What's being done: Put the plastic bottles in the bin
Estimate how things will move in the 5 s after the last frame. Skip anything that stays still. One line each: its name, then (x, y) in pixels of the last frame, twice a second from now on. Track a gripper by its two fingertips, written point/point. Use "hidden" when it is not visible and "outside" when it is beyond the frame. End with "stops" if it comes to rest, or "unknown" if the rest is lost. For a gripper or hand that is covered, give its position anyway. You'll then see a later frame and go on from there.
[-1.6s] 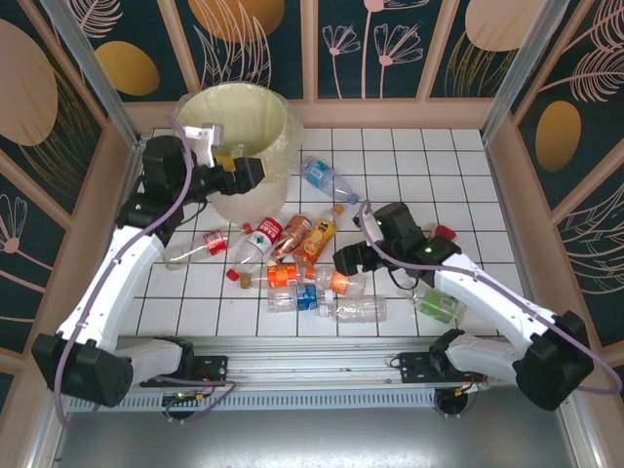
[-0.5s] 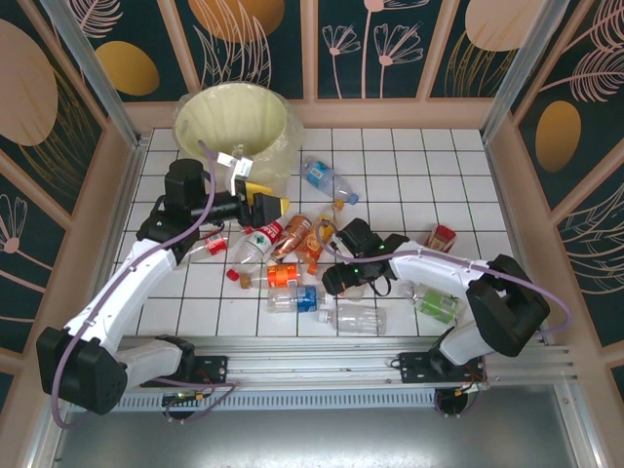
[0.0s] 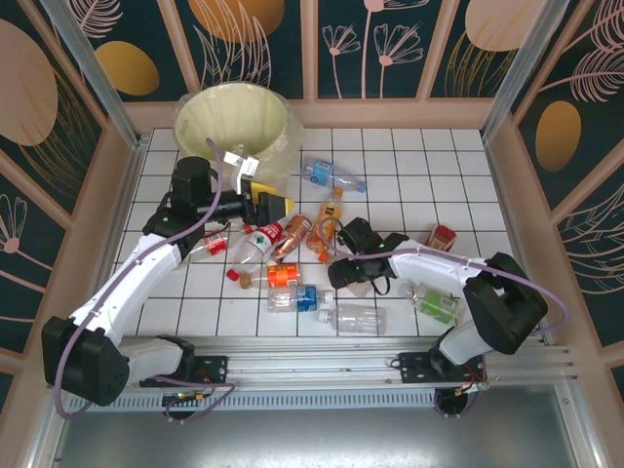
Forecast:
clear bottle with orange cap and label: (347, 277) (356, 270) (360, 266) (357, 269) (354, 269) (353, 268) (350, 251) (344, 222) (338, 206) stops
blue-tinted bottle with blue cap: (331, 175) (330, 166) (329, 160) stops
clear unlabelled bottle with white cap: (354, 319) (354, 311) (354, 306) stops
robot's left gripper: (277, 192)/(293, 202) (283, 192)/(298, 203) (287, 191)/(302, 202) (289, 188)/(303, 200) (291, 188)/(305, 197) (290, 187)/(306, 196) (293, 183)/(307, 190) (304, 174)/(314, 181) (332, 187)/(340, 192) (338, 188)/(344, 188) (336, 190)/(345, 191)
robot's right gripper: (337, 278)/(363, 270) (355, 258)/(383, 257) (349, 269)/(377, 264) (348, 277)/(374, 271) (346, 280)/(369, 273) (344, 278)/(363, 272) (343, 268)/(363, 262) (329, 235)/(347, 228) (327, 227)/(339, 217) stops

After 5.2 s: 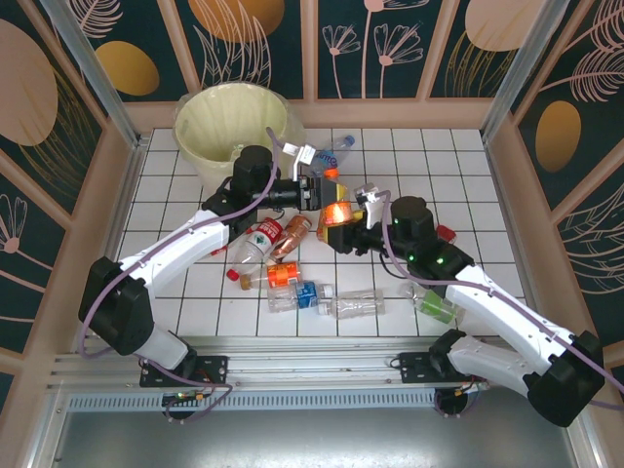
clear bottle with orange cap and label: (337, 207) (338, 207) (339, 179) (281, 109) (242, 128) (232, 147) hidden hidden hidden hidden hidden
robot's left gripper: (336, 190)/(345, 192) (337, 189)/(344, 190) (333, 157)/(343, 158) (265, 86)/(283, 85) (222, 100)/(241, 100) (220, 126)/(237, 128) (218, 137)/(247, 140) (208, 119)/(246, 117) (232, 150)/(262, 159) (261, 192)/(276, 206) (263, 192)/(276, 209)
robot's right gripper: (326, 228)/(340, 219) (325, 228)/(341, 218) (332, 232)/(357, 217) (344, 232)/(369, 216) (342, 234)/(368, 218) (341, 235)/(367, 219) (344, 226)/(373, 218) (354, 207)/(379, 208) (341, 211)/(363, 213) (328, 218)/(351, 220) (316, 221)/(340, 224)

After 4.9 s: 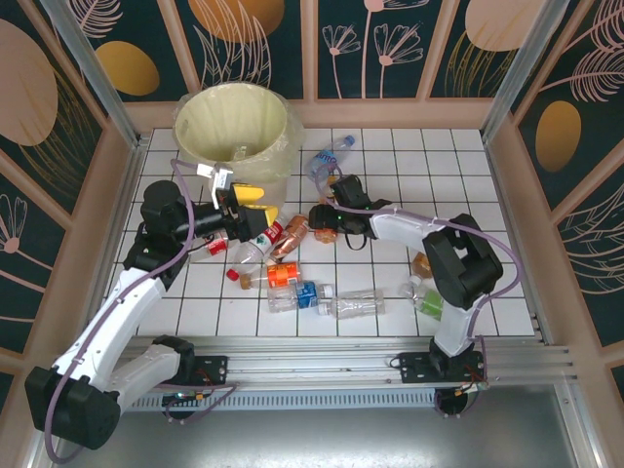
orange juice bottle: (328, 212) (328, 211) (335, 210) (345, 209) (356, 208) (370, 198) (369, 198) (360, 190) (342, 164) (325, 139) (286, 111)
blue-tinted bottle with blue cap: (329, 159) (328, 158) (329, 160) (333, 163) (336, 166) (341, 169) stops
robot's left gripper: (263, 192)/(276, 209) (263, 193)/(276, 209) (269, 194)/(282, 209) (289, 193)/(304, 205) (312, 192)/(330, 201) (336, 185)/(359, 186) (347, 185)/(369, 187) (360, 185)/(375, 187) (361, 185)/(373, 185) (344, 140)/(359, 140) (258, 85)/(278, 83)
robot's right gripper: (315, 220)/(339, 222) (318, 224)/(341, 226) (322, 225)/(343, 227) (328, 230)/(347, 231) (348, 232)/(366, 234) (360, 223)/(375, 225) (361, 228)/(373, 227) (358, 230)/(369, 228) (356, 230)/(370, 227) (359, 231)/(377, 224) (360, 231)/(380, 225)

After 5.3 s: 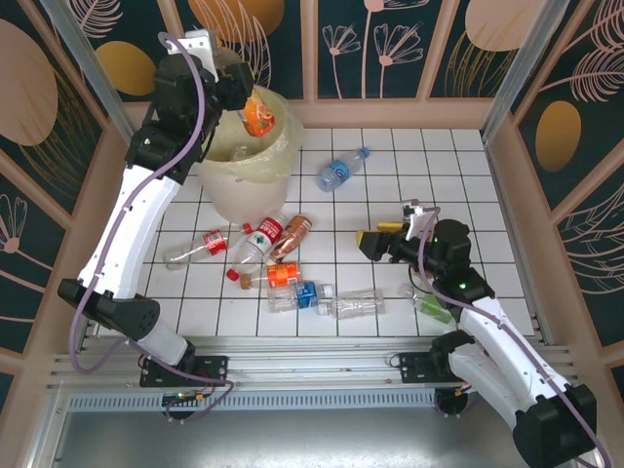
orange juice bottle: (244, 92) (246, 112) (248, 132) (249, 146) (246, 150) stops
blue-tinted bottle with blue cap: (341, 170) (341, 170) (341, 170) (341, 170) (341, 170) (341, 170) (341, 170) (341, 170) (343, 170) (355, 177) (369, 185)
robot's left gripper: (217, 70)/(241, 66) (225, 78)/(250, 80) (241, 105)/(263, 112) (245, 117)/(270, 128) (239, 113)/(271, 123) (241, 109)/(277, 119) (263, 163)/(286, 179) (266, 182)/(285, 200) (266, 184)/(285, 203) (268, 183)/(287, 201) (297, 191)/(314, 204)
robot's right gripper: (358, 233)/(377, 226) (351, 235)/(372, 228) (350, 235)/(371, 230) (349, 236)/(370, 231) (351, 235)/(374, 232) (353, 208)/(379, 215) (341, 179)/(368, 192) (331, 160)/(356, 176) (331, 165)/(353, 179) (336, 170)/(353, 179) (359, 187)/(377, 194)

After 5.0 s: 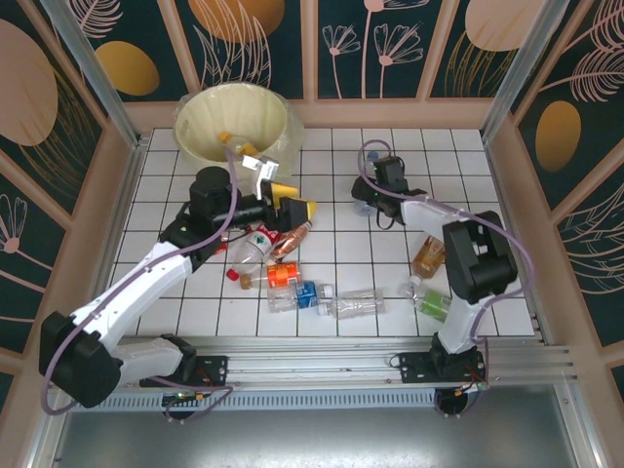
blue-tinted bottle with blue cap: (369, 185) (371, 193) (361, 204) (353, 213) (353, 213) (354, 209) (347, 179) (304, 125) (273, 128) (243, 132) hidden
robot's left gripper: (298, 192)/(314, 204) (319, 194)/(337, 196) (333, 191)/(349, 190) (343, 196)/(358, 193) (348, 202)/(360, 197) (349, 201)/(358, 197) (345, 171)/(358, 169) (283, 99)/(305, 99) (227, 81)/(255, 83) (233, 114)/(259, 121) (234, 131)/(263, 140)
robot's right gripper: (360, 188)/(377, 194) (364, 201)/(380, 204) (357, 216)/(370, 215) (353, 224)/(362, 222) (353, 224)/(362, 222) (351, 225)/(364, 221) (357, 229)/(374, 220) (360, 231)/(378, 220) stops

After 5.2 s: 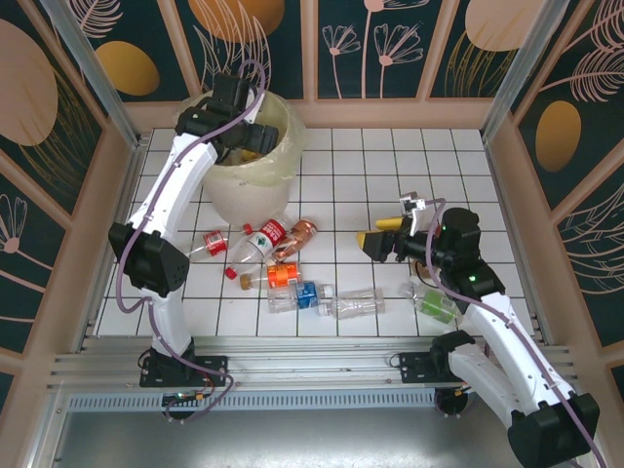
clear unlabelled bottle with white cap: (352, 304) (352, 304) (352, 304) (352, 304) (352, 305) (351, 306) (350, 302) (347, 289) (359, 239) (360, 212) (361, 205)
robot's left gripper: (238, 130)/(268, 139) (235, 115)/(270, 122) (274, 190)/(301, 203) (289, 204)/(305, 221) (287, 205)/(304, 223) (286, 204)/(303, 223) (286, 203)/(303, 222) (286, 203)/(303, 222) (298, 210)/(316, 225) (335, 218)/(352, 231) (346, 210)/(361, 223)
robot's right gripper: (358, 235)/(376, 224) (353, 233)/(374, 226) (355, 248)/(380, 251) (365, 268)/(392, 281) (350, 296)/(378, 305) (348, 306)/(375, 315) (343, 284)/(368, 294) (341, 274)/(359, 279) (353, 218)/(369, 222) (348, 192)/(362, 192) (356, 183)/(370, 184)

